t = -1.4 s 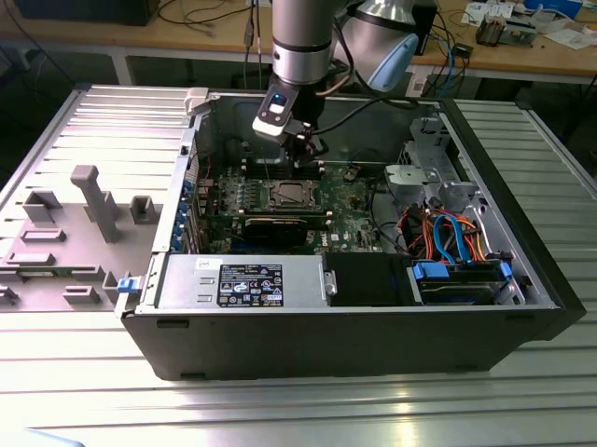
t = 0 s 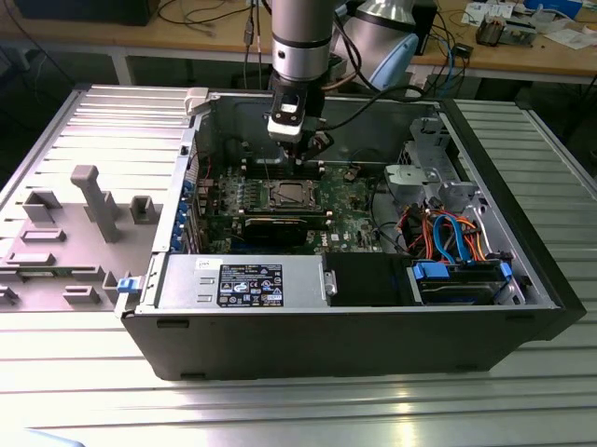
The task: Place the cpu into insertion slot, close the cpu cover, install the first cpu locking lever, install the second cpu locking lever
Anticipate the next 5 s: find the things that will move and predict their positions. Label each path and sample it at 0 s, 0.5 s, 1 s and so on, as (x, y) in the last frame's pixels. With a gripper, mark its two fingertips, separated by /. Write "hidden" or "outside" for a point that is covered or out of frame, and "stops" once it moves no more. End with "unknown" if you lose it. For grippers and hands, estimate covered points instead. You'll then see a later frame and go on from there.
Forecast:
gripper: (295, 172)/(295, 171) (295, 171)/(295, 171) (295, 171)/(295, 171) (295, 171)/(295, 171) (295, 171)/(295, 171) (294, 168)/(293, 168) (294, 168)/(293, 168) (294, 168)/(293, 168) (287, 170)/(287, 170) (283, 170)/(283, 170) (272, 170)/(272, 170)

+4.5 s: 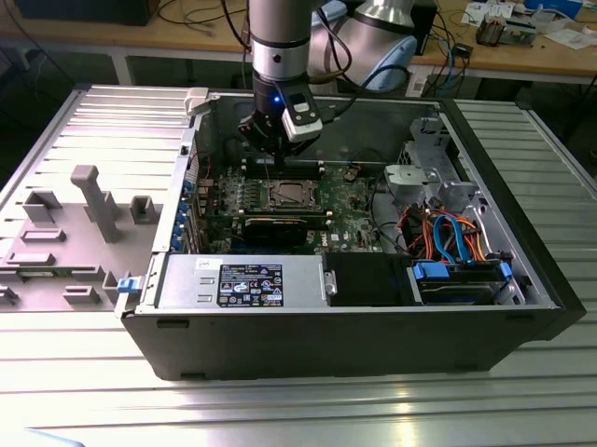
metal CPU locking lever: (267, 169) (267, 169) (267, 169) (267, 169) (267, 169) (267, 169) (267, 169) (267, 169) (272, 169) (277, 170) (281, 171)
gripper: (283, 170)/(283, 170) (272, 170)/(272, 170) (269, 170)/(269, 170) (263, 169)/(263, 169) (257, 169)/(256, 169) (256, 166)/(256, 166) (257, 163)/(257, 163) (257, 161)/(257, 161) (258, 161)/(257, 161) (259, 161)/(259, 161) (265, 161)/(265, 161)

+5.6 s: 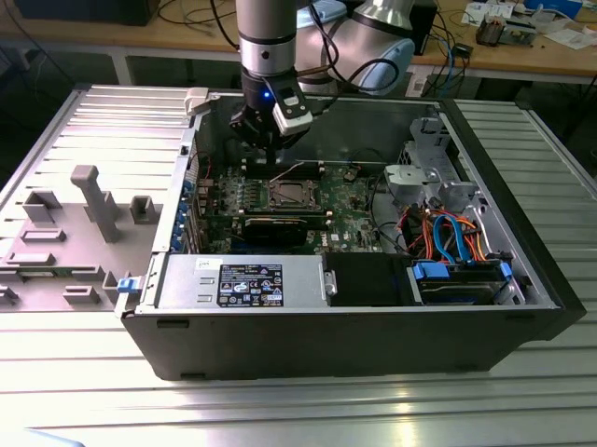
gripper: (272, 164)/(271, 164) (274, 165)/(274, 165) (276, 166)/(275, 166) (278, 167)/(277, 167) (280, 167)/(280, 167) (281, 168)/(281, 168) (285, 169)/(285, 169) (288, 169)/(288, 169) (293, 171)/(293, 171) (296, 172)/(296, 172) (299, 174)/(298, 174)

